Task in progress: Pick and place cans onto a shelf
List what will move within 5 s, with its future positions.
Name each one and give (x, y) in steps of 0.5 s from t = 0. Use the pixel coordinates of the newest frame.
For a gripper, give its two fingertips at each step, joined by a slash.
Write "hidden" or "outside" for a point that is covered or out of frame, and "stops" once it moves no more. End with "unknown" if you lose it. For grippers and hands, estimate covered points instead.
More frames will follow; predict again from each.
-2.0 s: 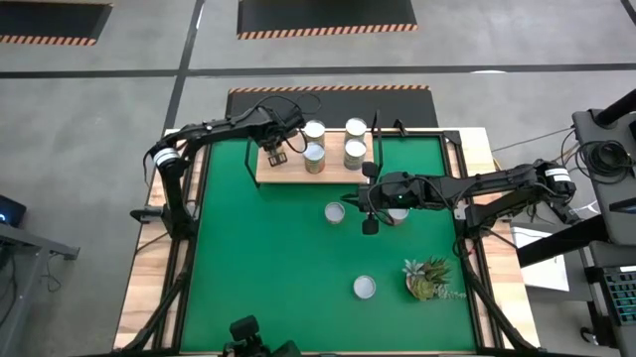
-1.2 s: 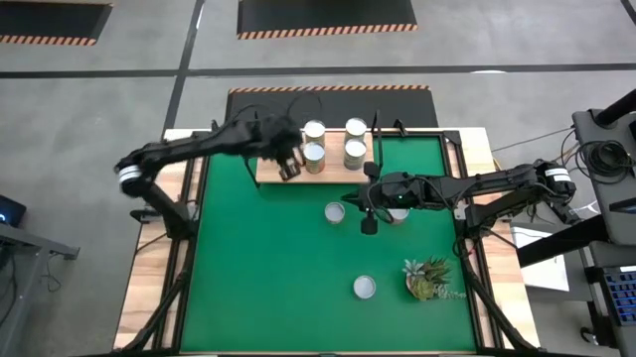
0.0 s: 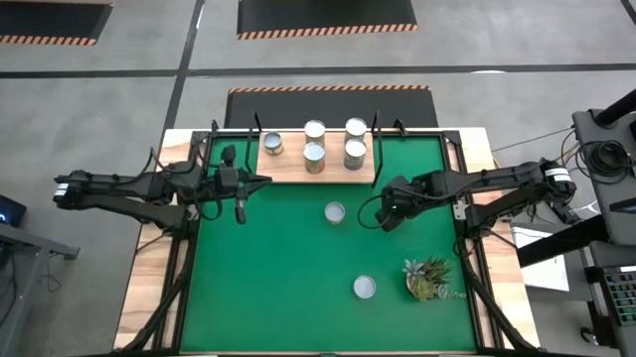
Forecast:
short can with red label: hidden (396, 214) (396, 214) (396, 214) hidden (318, 181) (289, 171) (283, 170) (278, 170) stops
robot's left gripper: (272, 179)/(272, 179) (272, 179)/(272, 179) (273, 180)/(273, 180) (272, 181)/(272, 181) (258, 176)/(258, 176) (248, 172)/(248, 172) (244, 171)/(244, 171) (245, 172)/(245, 172) (245, 172)/(245, 172) (246, 173)/(246, 173) (266, 182)/(266, 182)
robot's right gripper: (389, 215)/(396, 212) (385, 217)/(404, 207) (387, 220)/(406, 208) (386, 221)/(399, 211) (362, 206)/(375, 195) (318, 187)/(328, 171) (282, 173)/(287, 155) (281, 179)/(283, 161) (278, 177)/(281, 157) (277, 180)/(280, 159) (300, 205)/(304, 182)

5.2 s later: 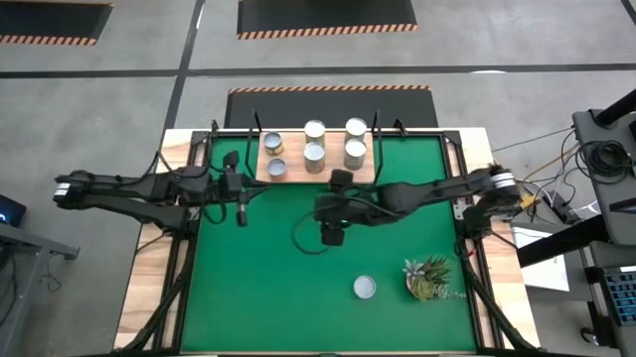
robot's left gripper: (272, 185)/(272, 185) (276, 180)/(276, 180) (274, 167)/(274, 167) (277, 167)/(277, 167) (273, 167)/(273, 167) (268, 166)/(268, 166) (276, 155)/(276, 155) (280, 142)/(280, 142) (284, 148)/(284, 148) (304, 148)/(304, 148) (314, 151)/(314, 151)
robot's right gripper: (314, 214)/(318, 191) (327, 210)/(332, 186) (336, 210)/(340, 186) stops

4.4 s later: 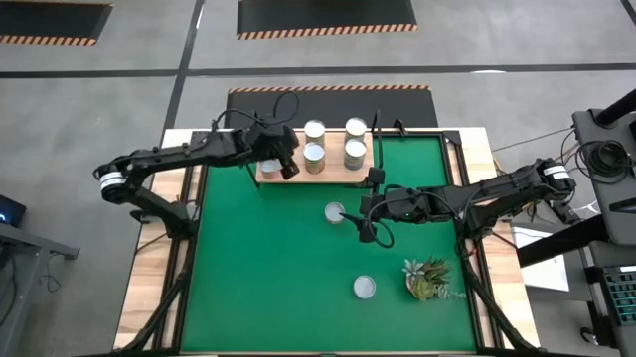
robot's left gripper: (298, 145)/(298, 145) (314, 151)/(314, 151) (315, 153)/(315, 153) (317, 157)/(317, 157) (318, 155)/(318, 155) (317, 126)/(317, 126) (316, 129)/(316, 129) (318, 133)/(318, 133) (318, 135)/(318, 135) (321, 135)/(321, 135) (318, 167)/(318, 167)

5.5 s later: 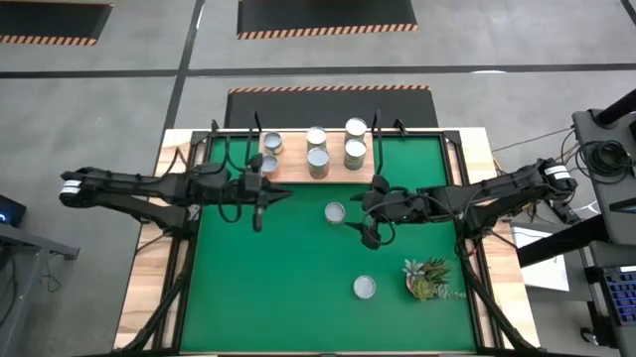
short silver can: (335, 213) (335, 213) (335, 213) (335, 213) (335, 213) (334, 212) (326, 210) (315, 209) (299, 191) hidden hidden
robot's left gripper: (293, 191)/(293, 191) (287, 193)/(287, 193) (287, 192)/(287, 192) (279, 190)/(279, 190) (277, 191)/(277, 191) (277, 191)/(277, 191) (279, 193)/(279, 193) (278, 182)/(278, 182) (267, 171)/(267, 171) (259, 171)/(259, 171) (259, 171)/(259, 171)
robot's right gripper: (344, 222)/(348, 200) (351, 239)/(356, 220) (343, 251)/(348, 230) (336, 232)/(340, 212) (338, 226)/(345, 208) (333, 221)/(341, 205) (328, 220)/(334, 206) (315, 217)/(320, 202) (299, 199)/(303, 181) (295, 183)/(296, 166) (294, 181)/(295, 164)

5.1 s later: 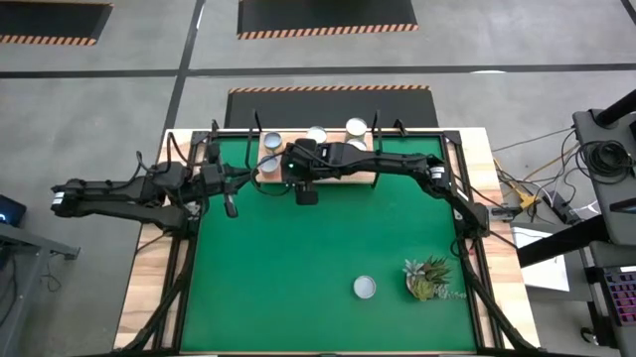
robot's left gripper: (259, 171)/(259, 171) (258, 171)/(258, 171) (259, 170)/(259, 170) (259, 170)/(259, 170) (259, 169)/(259, 169) (259, 170)/(259, 170) (269, 175)/(269, 175) (290, 171)/(290, 171) (300, 168)/(300, 168) (295, 169)/(295, 169) (295, 171)/(295, 171)
robot's right gripper: (296, 183)/(296, 166) (297, 179)/(296, 163) (293, 180)/(293, 163) (292, 181)/(291, 164) (291, 179)/(291, 160) (292, 178)/(291, 159) (311, 197)/(311, 181) (325, 210)/(326, 196) (339, 207)/(340, 192) stops

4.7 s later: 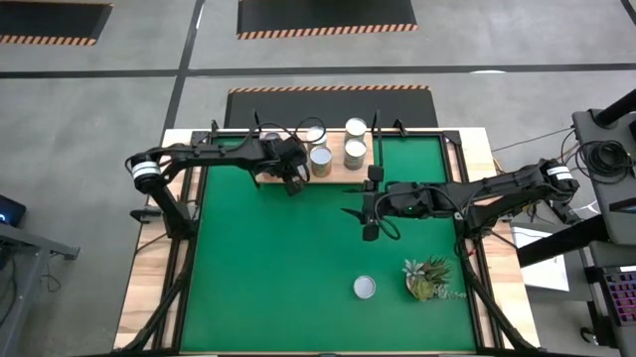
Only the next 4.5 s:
short silver can: (365, 288) (365, 288) (365, 288) (365, 288) (365, 288) (365, 288) (365, 288) (366, 289) (353, 272) (311, 205)
robot's left gripper: (295, 170)/(295, 170) (295, 170)/(295, 170) (319, 221)/(319, 221) (339, 260)/(339, 260) (356, 276)/(356, 287) (362, 273)/(361, 301) (366, 274)/(365, 300) (364, 280)/(364, 299) (356, 267)/(355, 286) (313, 200)/(315, 220)
robot's right gripper: (341, 207)/(342, 193) (342, 207)/(344, 192) (355, 216)/(355, 201) (369, 233)/(368, 218) (374, 241)/(372, 226) stops

